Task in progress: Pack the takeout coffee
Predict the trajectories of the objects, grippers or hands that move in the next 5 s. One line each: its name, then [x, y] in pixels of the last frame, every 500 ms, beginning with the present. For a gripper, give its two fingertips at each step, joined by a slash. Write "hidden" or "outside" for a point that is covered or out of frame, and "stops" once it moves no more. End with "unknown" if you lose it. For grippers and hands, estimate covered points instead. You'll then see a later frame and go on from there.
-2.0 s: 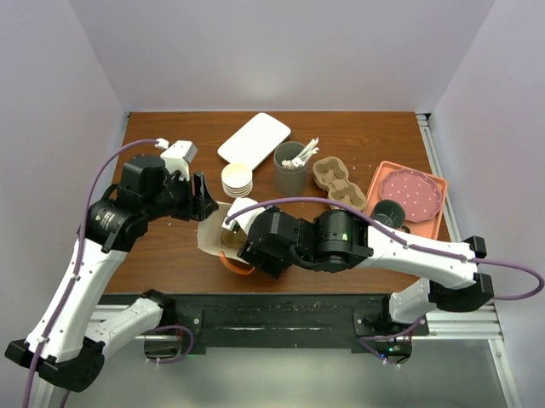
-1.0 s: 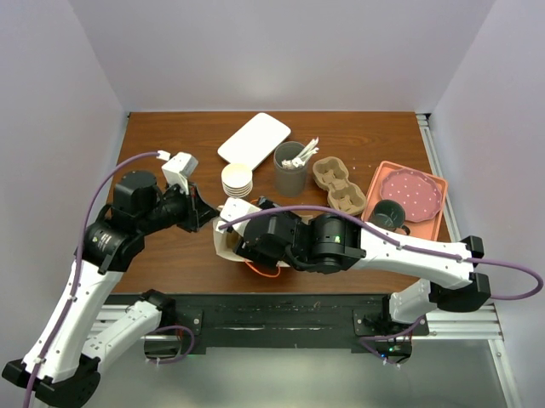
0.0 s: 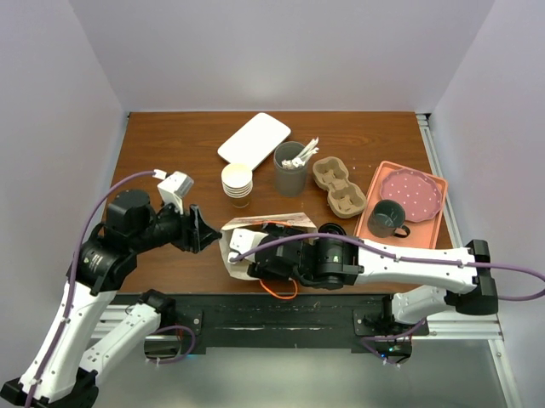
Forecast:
robot's left gripper: [208, 226]/[221, 233] [206, 233]/[219, 238] [206, 236]/[219, 241] [218, 240]/[218, 240] [219, 246]/[220, 247] [221, 245]/[221, 245] [219, 244]/[224, 247] [224, 246]/[224, 246] stops
robot's right gripper: [271, 259]/[279, 233] [262, 257]/[269, 232] [255, 255]/[264, 231] [266, 255]/[274, 230] [274, 259]/[278, 234] [275, 261]/[279, 236] [282, 260]/[286, 236] [285, 256]/[289, 232] [279, 253]/[283, 229] [282, 245]/[287, 222] [282, 249]/[286, 225]

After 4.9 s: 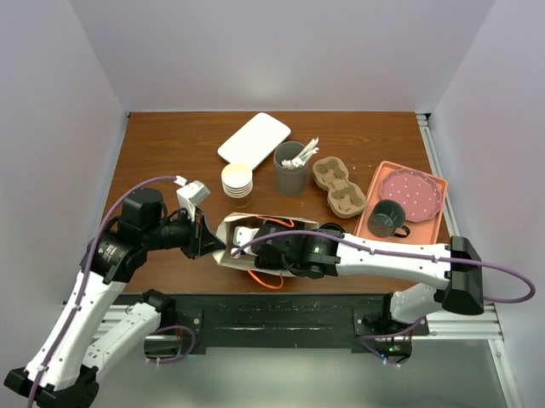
paper bag with orange handles: [265, 243] [261, 244] [259, 244] [253, 239] [252, 236] [253, 233] [253, 230] [252, 228] stops
robot's left gripper: [225, 244]/[225, 244] [219, 248]/[219, 248] [218, 248]/[218, 248] [210, 237]/[210, 237] [210, 238]/[210, 238] [212, 241]/[212, 241] [214, 242]/[214, 242] [215, 242]/[215, 242] [215, 242]/[215, 242] [215, 241]/[215, 241] [217, 237]/[217, 237]
robot's right gripper: [283, 248]/[287, 224] [283, 253]/[286, 228] [285, 253]/[287, 229] [275, 250]/[277, 226] [272, 245]/[274, 221] [270, 240]/[272, 217] [270, 236]/[273, 214] [267, 232]/[270, 209] [263, 229]/[266, 207] [262, 228]/[265, 206] [266, 229]/[269, 206]

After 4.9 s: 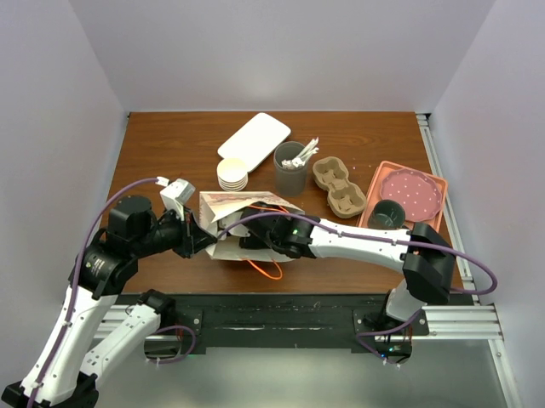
paper bag with orange handles: [250, 225] [256, 230] [259, 230] [255, 229] [249, 225] [249, 218] [250, 217] stops
robot's left gripper: [217, 238]/[217, 238] [219, 236]/[219, 236] [219, 233]/[224, 235] [201, 226]/[218, 229] [192, 206]/[212, 210] [189, 201]/[210, 205] [187, 199]/[209, 204] [185, 194]/[208, 199] [184, 192]/[207, 197] [183, 191]/[206, 197] [180, 178]/[205, 185]
robot's right gripper: [265, 229]/[268, 206] [272, 237]/[276, 212] [275, 241]/[277, 216] [270, 242]/[273, 217] [266, 242]/[269, 214] [264, 234]/[269, 204] [262, 228]/[268, 197] [259, 223]/[267, 191] [256, 213]/[267, 181] [249, 201]/[262, 170] [236, 178]/[257, 147]

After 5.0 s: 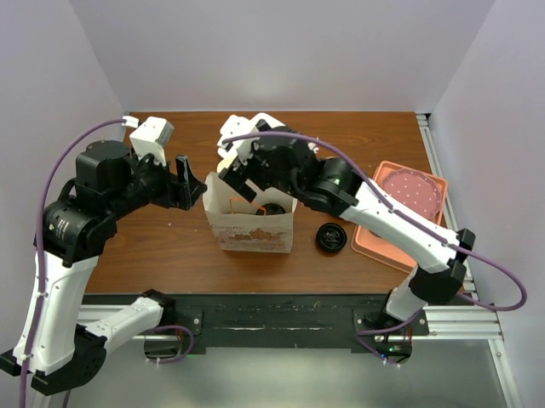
white wrapped straw: [303, 154] [303, 154] [303, 154] [303, 154] [303, 154] [303, 154] [303, 154] [304, 153] [315, 140] [344, 106] [337, 86]
robot's left gripper: [180, 178]/[205, 185] [181, 171]/[206, 179] [184, 173]/[208, 180] [180, 177]/[204, 184] [182, 177]/[205, 183] [184, 177]/[207, 183] [185, 178]/[208, 185] [185, 177]/[209, 183] [182, 176]/[206, 182] [178, 174]/[203, 179] [175, 167]/[201, 171]
robot's right gripper: [236, 178]/[257, 147] [295, 94]/[314, 91] [320, 126]/[328, 126] [316, 137]/[321, 138] [316, 136]/[320, 136] [317, 140]/[320, 140] [318, 142]/[318, 142] [320, 137]/[320, 137] [331, 120]/[331, 120] [366, 94]/[366, 94] [381, 83]/[381, 83]

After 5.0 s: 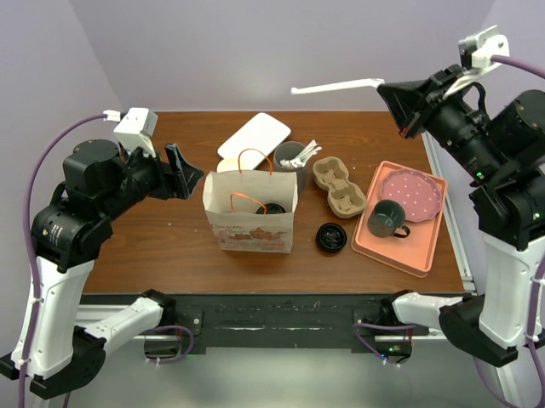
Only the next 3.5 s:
white wrapped straw: [337, 86] [301, 139] [263, 179] [239, 195] [260, 205] stops
robot's left gripper: [175, 167]/[201, 171] [174, 164]/[200, 168] [175, 170]/[201, 174] [163, 177]/[190, 182] [153, 179]/[182, 184] [174, 163]/[204, 179] [178, 174]/[207, 188] [172, 173]/[202, 187]
robot's right gripper: [381, 83]/[381, 83] [339, 131]/[339, 131] [285, 161]/[285, 161] [242, 164]/[243, 163] [209, 197]/[231, 165] [270, 163]/[307, 154] [304, 172]/[339, 171] [294, 173]/[330, 170]

